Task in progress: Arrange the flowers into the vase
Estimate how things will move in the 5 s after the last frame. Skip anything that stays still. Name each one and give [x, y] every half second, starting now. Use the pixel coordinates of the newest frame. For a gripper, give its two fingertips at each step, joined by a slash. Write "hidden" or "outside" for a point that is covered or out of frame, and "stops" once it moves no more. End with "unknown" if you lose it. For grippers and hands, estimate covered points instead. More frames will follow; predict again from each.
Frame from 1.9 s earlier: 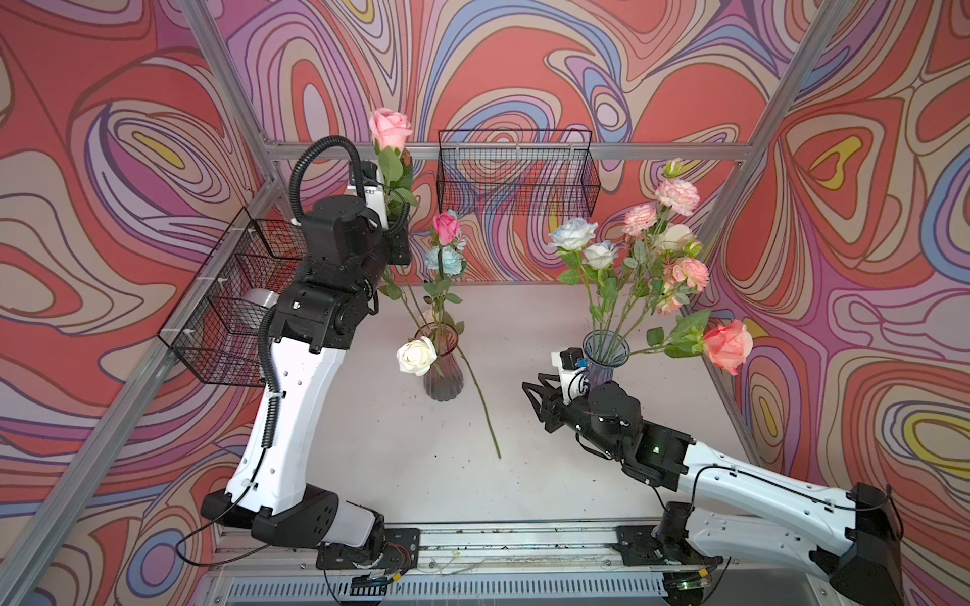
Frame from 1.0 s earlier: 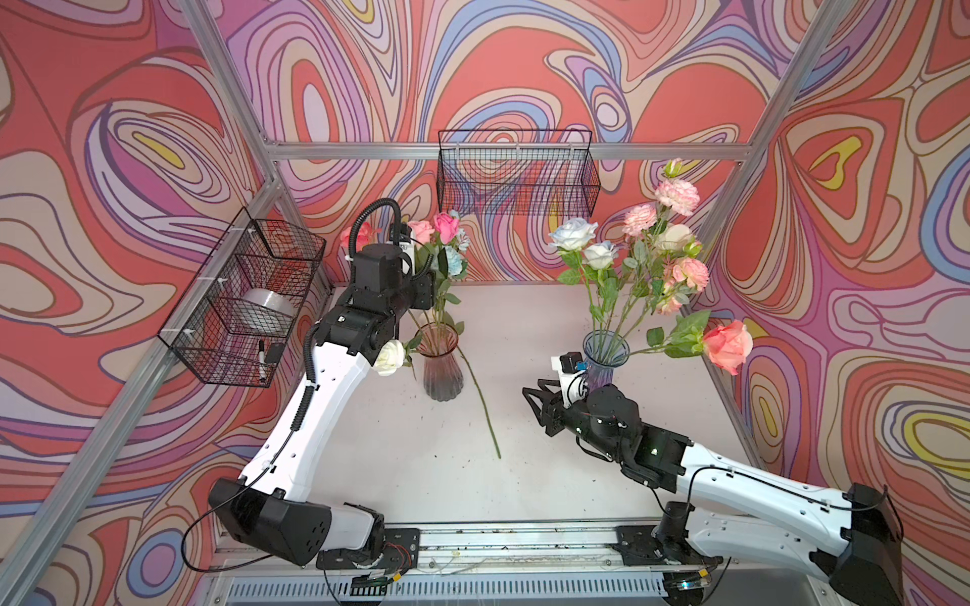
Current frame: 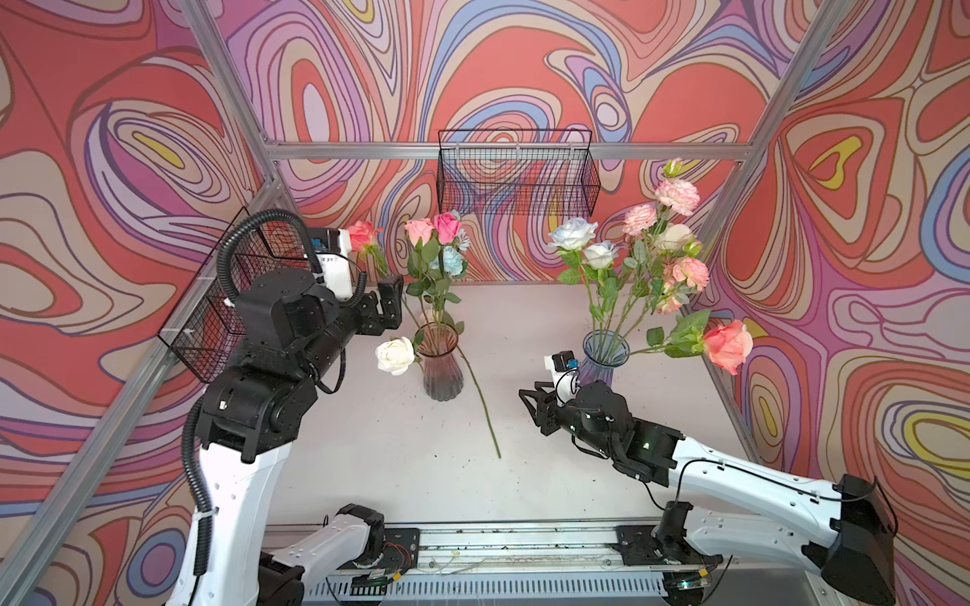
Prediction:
long-stemmed cream rose: [468, 376] [468, 376] [468, 376] [468, 376] [468, 376] [469, 376] [471, 375] [484, 370] [498, 366] [507, 358] [511, 341]
robot's left gripper: [349, 276]/[401, 279] [329, 355]/[380, 351] [342, 395]/[388, 389] [351, 393]/[394, 385] [354, 402]/[396, 394] [353, 417]/[392, 408] [352, 421]/[390, 412] [362, 418]/[399, 410] [372, 417]/[405, 417] [383, 413]/[412, 417] [394, 410]/[419, 419]
robot's right gripper: [520, 392]/[533, 386] [519, 398]/[534, 395] [526, 402]/[541, 400] [525, 390]/[541, 390] [507, 389]/[523, 388] [481, 400]/[492, 397] [483, 398]/[483, 398] [505, 395]/[505, 395] [515, 395]/[515, 395] [525, 392]/[525, 392] [527, 382]/[527, 382]

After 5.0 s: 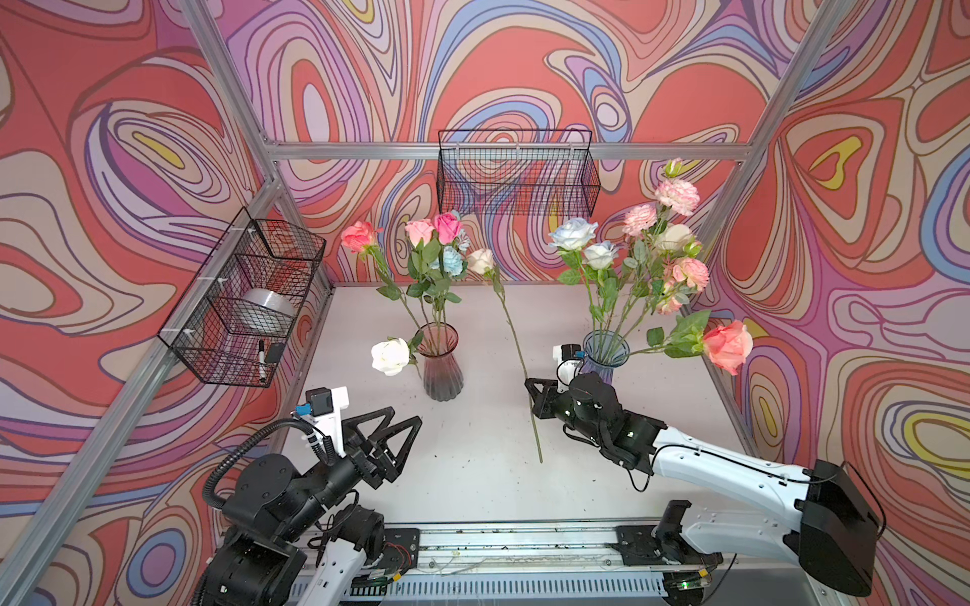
long-stemmed cream rose: [511, 339] [508, 311] [508, 285] [487, 263] [455, 248] [439, 250] [437, 247] [426, 235] [398, 214] [397, 204] [404, 199]
robot's left gripper: [394, 409]/[419, 419] [394, 385]/[418, 398] [378, 361]/[405, 380] [402, 284]/[430, 296] [443, 272]/[464, 276] [449, 270]/[466, 273] [450, 273]/[464, 275] [459, 275]/[460, 276] [437, 231]/[439, 231] stops
robot's right gripper: [527, 381]/[527, 381] [530, 364]/[530, 364] [537, 352]/[537, 352] [515, 337]/[515, 337] [493, 327]/[493, 327] [479, 333]/[479, 333] [471, 335]/[471, 335] [468, 338]/[470, 336] [510, 350]/[517, 345] [529, 366]/[541, 364] [530, 369]/[542, 367]

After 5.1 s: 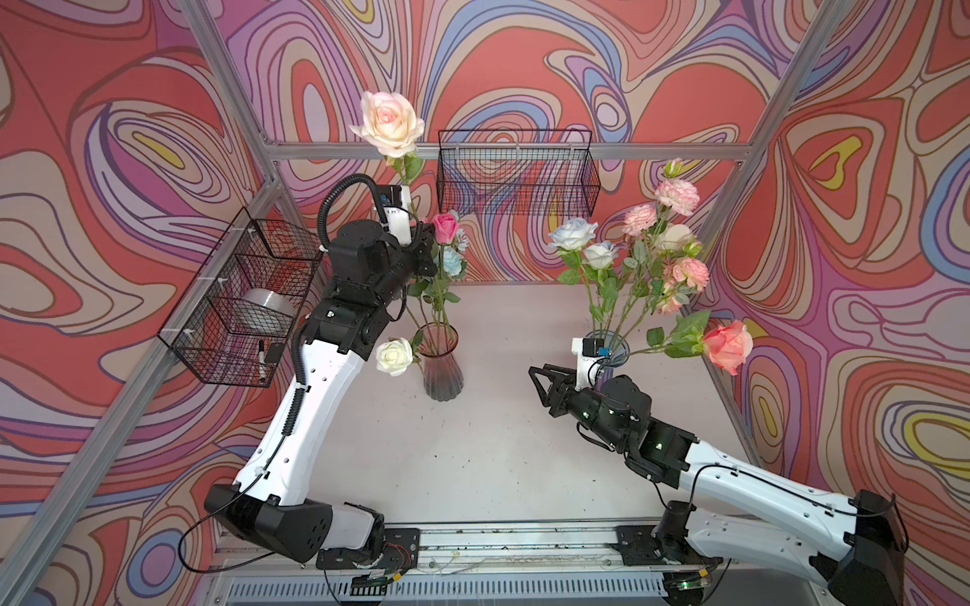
long-stemmed cream rose: [405, 198] [414, 217] [433, 255] [460, 287] [461, 289] [461, 289] [461, 289] [461, 289] [461, 289] [466, 289] [470, 287]
robot's left gripper: [430, 226]/[432, 226] [425, 242]/[427, 242] [429, 266]/[445, 268] [408, 277]/[443, 282] [362, 281]/[404, 284] [315, 373]/[362, 365] [360, 411]/[385, 396] [385, 391]/[397, 374] [398, 381]/[408, 366] [414, 374]/[424, 361] [426, 372]/[437, 359]
robot's right gripper: [530, 369]/[542, 367] [525, 374]/[537, 372] [520, 378]/[532, 376] [516, 380]/[528, 378] [516, 373]/[529, 371] [539, 384]/[556, 380] [591, 433]/[591, 433] [615, 434]/[625, 439] [633, 418]/[640, 426] [617, 395]/[621, 401] [606, 389]/[609, 392]

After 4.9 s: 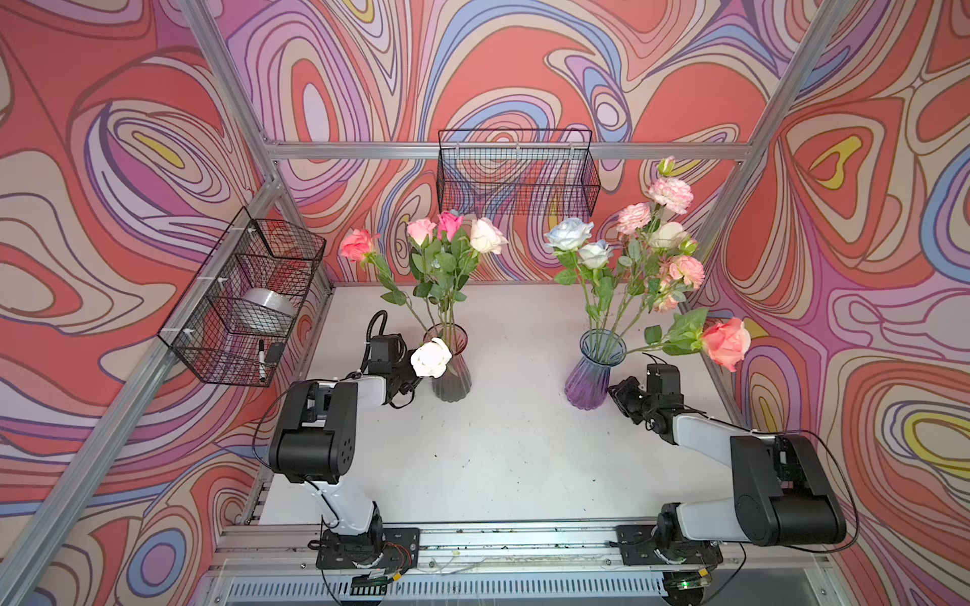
smoky red glass vase: [449, 362] [464, 364] [473, 365] stops
purple and blue glass vase: [594, 370] [577, 368] [565, 365] stops
robot's left gripper: [424, 372]/[435, 359] [442, 373]/[453, 362] [447, 375]/[459, 363] [391, 375]/[420, 353] [352, 389]/[392, 373] [363, 387]/[403, 383] [370, 363]/[407, 361] stops
robot's right gripper: [609, 389]/[611, 393] [592, 389]/[595, 393] [581, 381]/[584, 386] [633, 374]/[642, 383] [632, 367]/[664, 386] [623, 359]/[659, 364] [618, 362]/[653, 367] [618, 346]/[653, 352] stops

